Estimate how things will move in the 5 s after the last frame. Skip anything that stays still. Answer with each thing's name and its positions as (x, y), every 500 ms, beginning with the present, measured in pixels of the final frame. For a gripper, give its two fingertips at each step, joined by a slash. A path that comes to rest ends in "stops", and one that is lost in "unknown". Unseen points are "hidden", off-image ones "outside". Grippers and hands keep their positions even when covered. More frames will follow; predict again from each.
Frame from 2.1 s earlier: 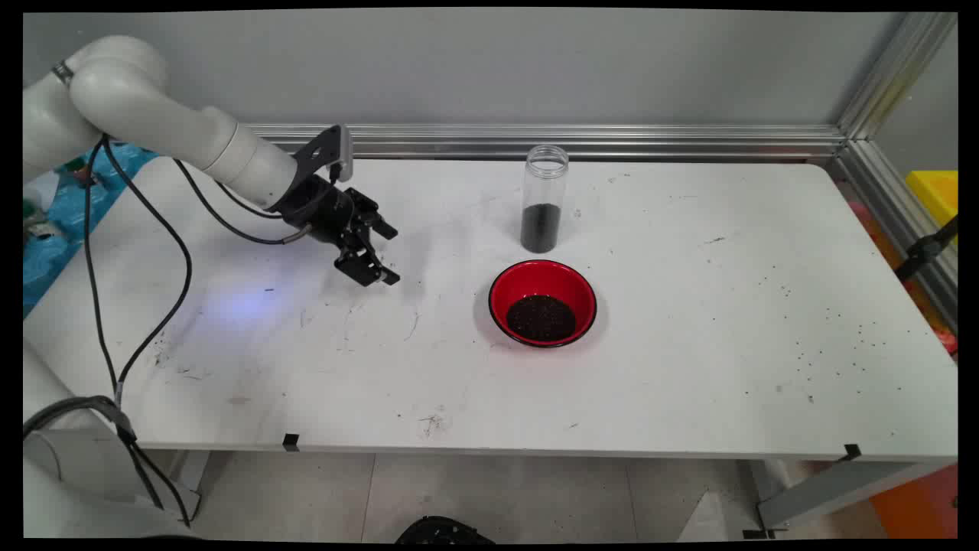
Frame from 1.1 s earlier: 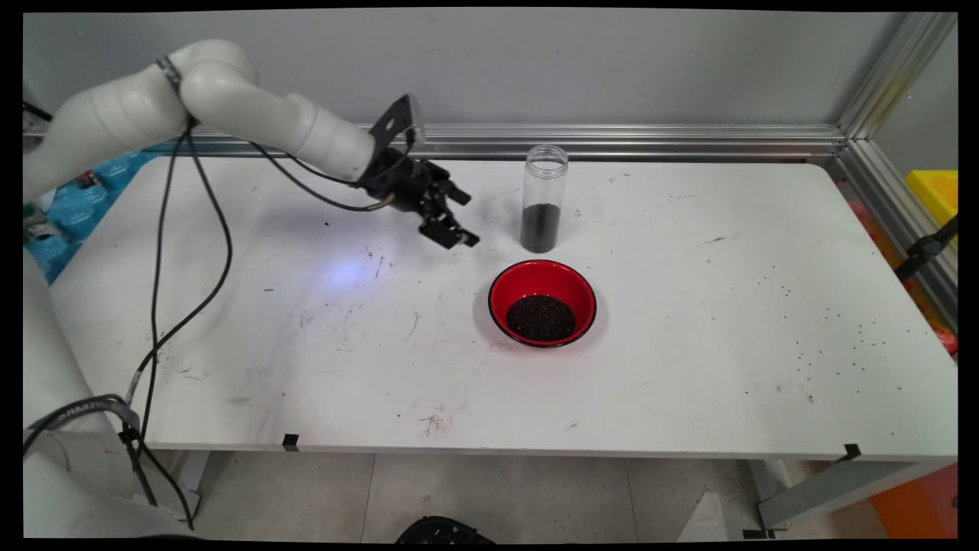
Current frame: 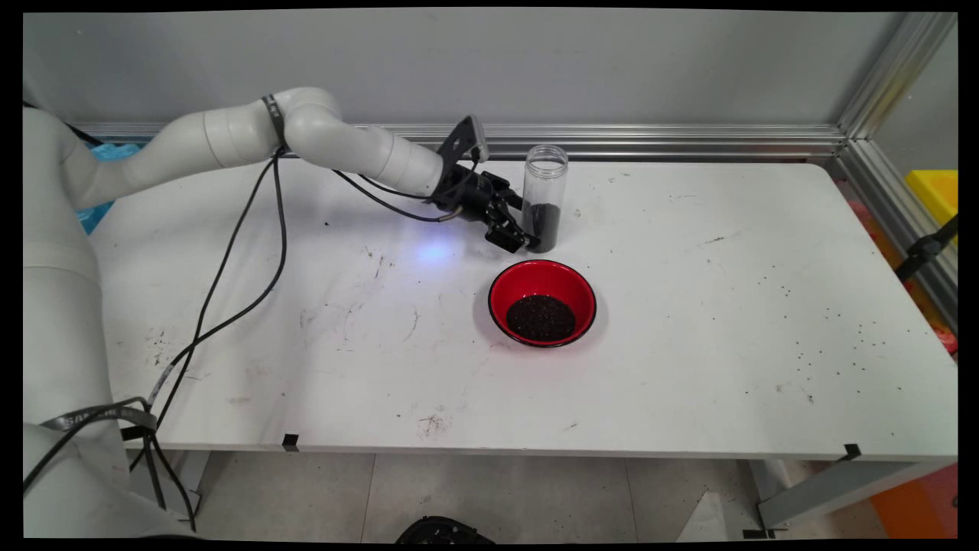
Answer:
clear plastic jar: (543, 199) (543, 199) (543, 196) (539, 186) (534, 159) (530, 149) (528, 162) (528, 184) (531, 199) (539, 201) (547, 202)
dark granules: (540, 228) (540, 228) (541, 225) (537, 215) (532, 189) (526, 176) (522, 178) (525, 183) (531, 187) (542, 183) (552, 187)
robot gripper: (537, 243)/(531, 207) (546, 246)/(541, 212) (550, 242)/(544, 215) (546, 234)/(540, 206) (540, 208)/(535, 180) (531, 196)/(530, 164) (522, 202)/(530, 162) (519, 207)/(536, 163) (526, 195)/(549, 166) (545, 181)/(565, 160) (564, 174)/(578, 158)

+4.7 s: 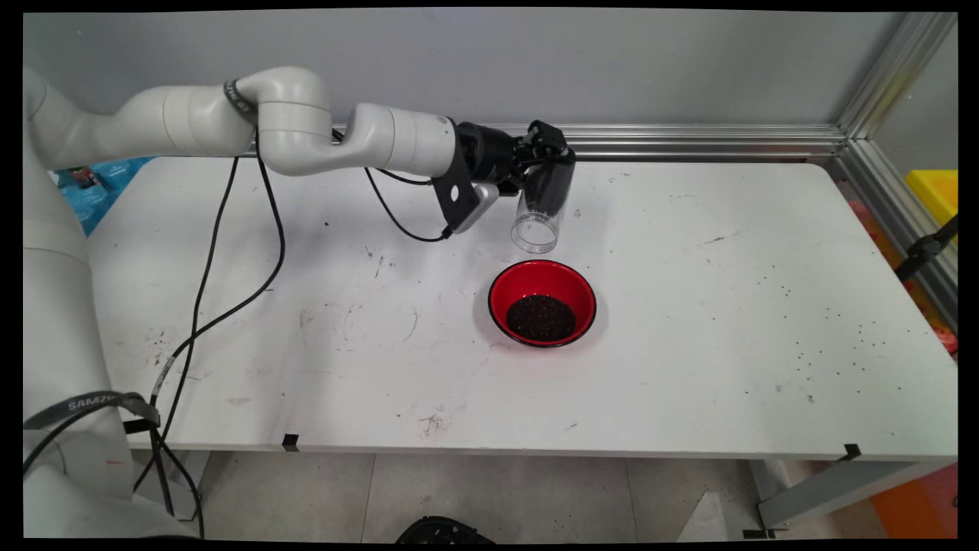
clear plastic jar: (543, 201) (551, 204) (558, 207) (565, 207) (566, 212) (568, 218) (568, 223) (566, 227) (564, 230) (561, 232) (558, 224)
dark granules: (548, 182) (555, 191) (557, 206) (561, 214) (559, 231) (555, 251) (552, 267) (549, 276) (547, 284) (544, 291) (542, 301)
robot gripper: (555, 176)/(572, 158) (571, 173)/(583, 158) (581, 175)/(590, 159) (590, 176)/(597, 161) (597, 182)/(605, 168) (600, 189)/(607, 178) (601, 192)/(609, 184) (594, 197)/(603, 186) (583, 202)/(596, 186) (573, 207)/(588, 187) (557, 220)/(577, 189)

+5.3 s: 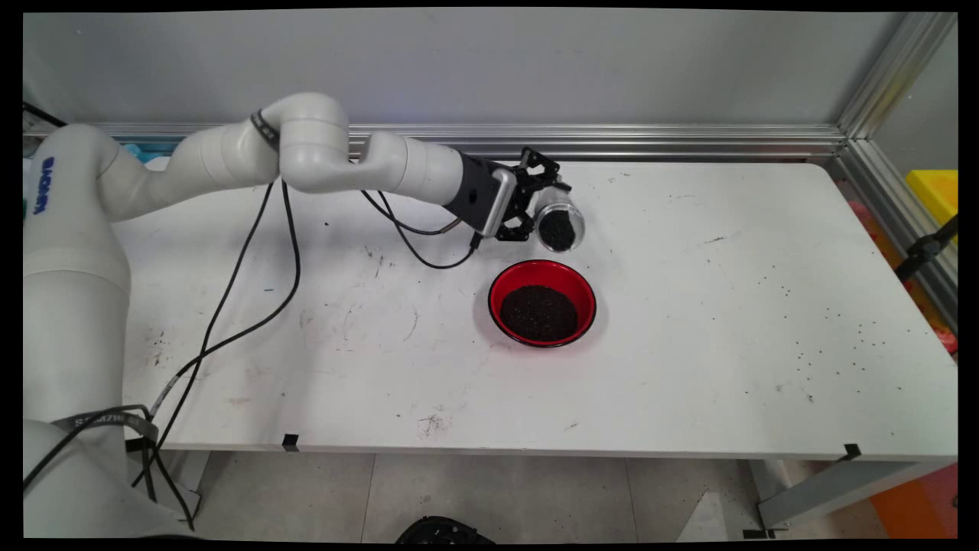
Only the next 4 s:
clear plastic jar: (557, 220) (548, 187) (538, 172) (529, 169) (520, 165) (529, 175) (537, 183) stops
robot gripper: (549, 227)/(571, 190) (543, 220)/(551, 179) (538, 215)/(540, 178) (534, 215)/(533, 183) (529, 214)/(526, 188) (541, 224)/(537, 198) (549, 231)/(544, 205) stops

